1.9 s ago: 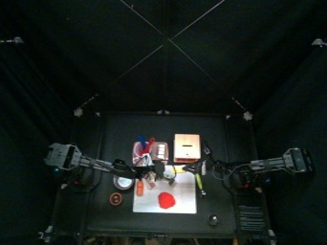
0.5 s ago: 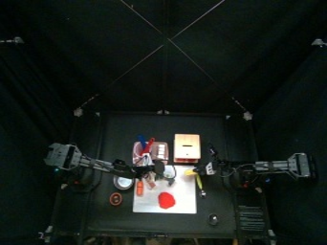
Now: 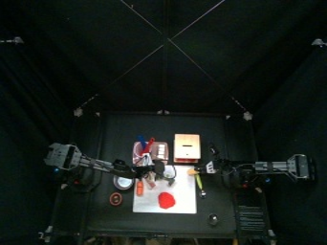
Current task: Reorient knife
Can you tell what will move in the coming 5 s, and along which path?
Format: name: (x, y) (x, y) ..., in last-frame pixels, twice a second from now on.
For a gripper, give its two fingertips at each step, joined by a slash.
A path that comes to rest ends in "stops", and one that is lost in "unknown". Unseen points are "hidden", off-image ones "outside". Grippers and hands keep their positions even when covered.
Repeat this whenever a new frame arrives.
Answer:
robot's left gripper: (160, 161)/(162, 169) (160, 161)/(162, 169) (161, 161)/(162, 170) (157, 161)/(159, 173) (157, 160)/(159, 172) (154, 160)/(156, 172) (149, 159)/(151, 171) (148, 157)/(150, 169) (141, 148)/(145, 161) (139, 145)/(143, 157) (138, 136)/(143, 146)
robot's right gripper: (195, 169)/(200, 168) (194, 170)/(199, 167) (192, 169)/(197, 165) (192, 169)/(197, 165) (192, 169)/(197, 165) (192, 168)/(196, 162) (191, 167)/(193, 159) (191, 167)/(193, 159) (190, 167)/(193, 159) (189, 166)/(191, 158) (188, 166)/(190, 158)

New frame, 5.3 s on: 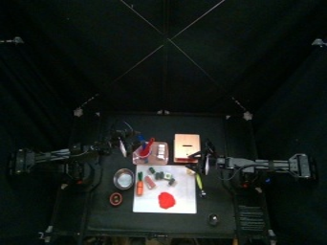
robot's left gripper: (138, 134)/(143, 143) (141, 130)/(146, 139) (142, 125)/(147, 135) (143, 122)/(148, 132) (144, 126)/(149, 137) (139, 129)/(146, 138) (145, 137)/(150, 147) (148, 139)/(152, 150) (152, 139)/(156, 150) (152, 140)/(155, 148) (149, 136)/(152, 144)

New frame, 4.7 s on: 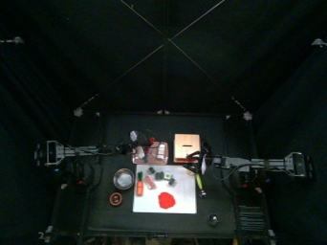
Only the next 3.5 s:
red plastic knife: (148, 146) (144, 145) (148, 146) (155, 148) (161, 150) stops
robot's left gripper: (152, 139)/(155, 147) (146, 135)/(149, 143) (147, 138)/(150, 147) (157, 141)/(160, 150) (169, 145)/(170, 155) stops
robot's right gripper: (184, 166)/(187, 158) (184, 166)/(187, 158) (180, 160)/(183, 154) (178, 155)/(179, 148) (172, 151)/(175, 145) (171, 148)/(174, 144) (172, 146)/(173, 145) (173, 147)/(174, 146)

